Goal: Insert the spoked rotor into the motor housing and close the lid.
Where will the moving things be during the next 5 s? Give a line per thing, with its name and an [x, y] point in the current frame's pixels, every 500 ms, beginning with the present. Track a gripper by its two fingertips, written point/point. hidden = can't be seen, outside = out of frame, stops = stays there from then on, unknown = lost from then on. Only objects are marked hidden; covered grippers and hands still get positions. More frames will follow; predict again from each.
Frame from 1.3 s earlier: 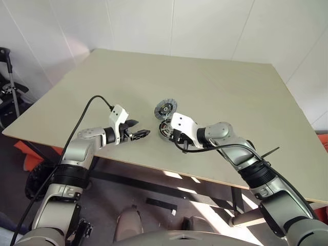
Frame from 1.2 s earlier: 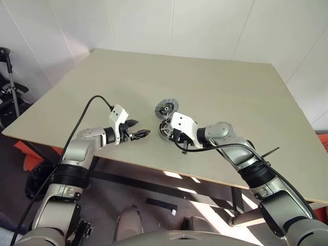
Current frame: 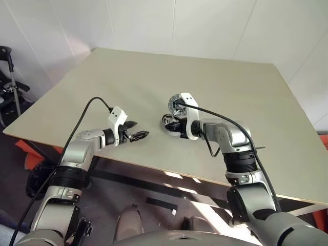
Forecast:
grey motor housing with spoked rotor: [173, 125] [168, 126] [163, 127] [159, 128] [156, 129] [155, 132] stops
round grey motor lid: [178, 105] [174, 107] [171, 109] [167, 110] [164, 109] [160, 111] stops
left gripper: [138, 123]/[150, 132] [136, 122]/[148, 131] [134, 122]/[146, 131] [132, 121]/[144, 130] stops
right gripper: [165, 126]/[169, 119] [160, 127]/[164, 120] [155, 127]/[159, 121] [151, 127]/[155, 121] [148, 126]/[153, 121] [150, 126]/[154, 121] [161, 129]/[165, 122] [166, 140]/[170, 128] [160, 143]/[165, 129] [157, 145]/[163, 129] [156, 145]/[162, 130]

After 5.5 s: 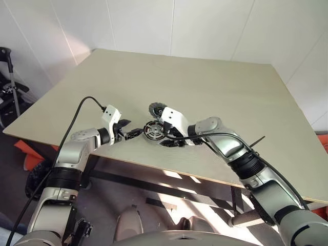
grey motor housing with spoked rotor: [155, 132] [154, 132] [154, 132] [161, 129] [162, 130] [166, 130] [167, 130] [166, 129] [163, 127] [160, 129] [161, 133]
round grey motor lid: [160, 112] [159, 112] [160, 112] [174, 113] [174, 113] [179, 114] [180, 115] [181, 114] [177, 110] [173, 109] [172, 113]
right gripper: [159, 143]/[164, 128] [157, 143]/[162, 128] [157, 142]/[162, 128] [159, 137]/[163, 130] [160, 138]/[164, 131] [163, 139]/[167, 131] [164, 139]/[168, 131] [161, 136]/[165, 129] [158, 130]/[162, 125] [155, 129]/[159, 123] [149, 132]/[157, 124]

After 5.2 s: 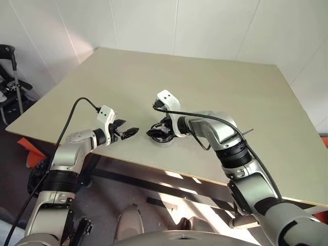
right gripper: [146, 133]/[156, 125] [159, 143]/[166, 125] [160, 146]/[167, 127] [162, 148]/[169, 128] [160, 147]/[167, 128] [159, 144]/[167, 125] [154, 144]/[164, 125] [154, 146]/[163, 127] [160, 145]/[167, 128] [163, 146]/[169, 129] [166, 147]/[171, 130]

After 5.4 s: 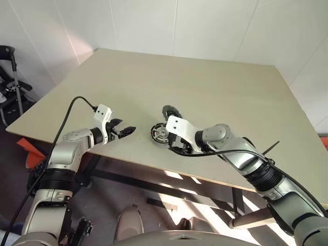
grey motor housing with spoked rotor: [162, 135] [161, 134] [160, 134] [160, 132] [162, 131] [166, 129] [169, 128] [167, 128] [165, 130] stops
round grey motor lid: [172, 115] [172, 115] [170, 115] [173, 116] [178, 117] [184, 119] [189, 120] [188, 121] [179, 117] stops
right gripper: [168, 148]/[173, 131] [167, 147]/[171, 132] [165, 145]/[169, 132] [164, 142]/[167, 133] [165, 139]/[167, 132] [167, 138]/[170, 131] [169, 137]/[172, 130] [165, 136]/[169, 129] [161, 138]/[166, 128] [160, 140]/[167, 128] [163, 141]/[170, 128]

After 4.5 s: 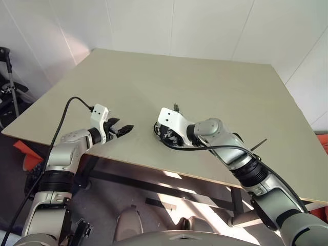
round grey motor lid: [178, 115] [177, 115] [177, 115] [178, 115] [177, 115] [177, 115] [173, 116] [171, 117] [172, 117] [168, 121] [165, 126]
right gripper: [160, 140]/[167, 128] [163, 141]/[170, 128] [162, 124]/[166, 115] [188, 96]/[191, 91] [199, 110]/[202, 106] [186, 110]/[189, 106] [180, 117]/[183, 113] [176, 125]/[179, 121] [178, 115]/[181, 111] [170, 118]/[173, 114] [166, 124]/[170, 121]

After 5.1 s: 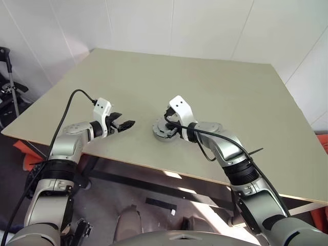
right gripper: [166, 126]/[169, 122] [166, 126]/[169, 122] [166, 123]/[172, 118] [157, 127]/[172, 116] [155, 128]/[168, 118] [156, 127]/[168, 118] stops

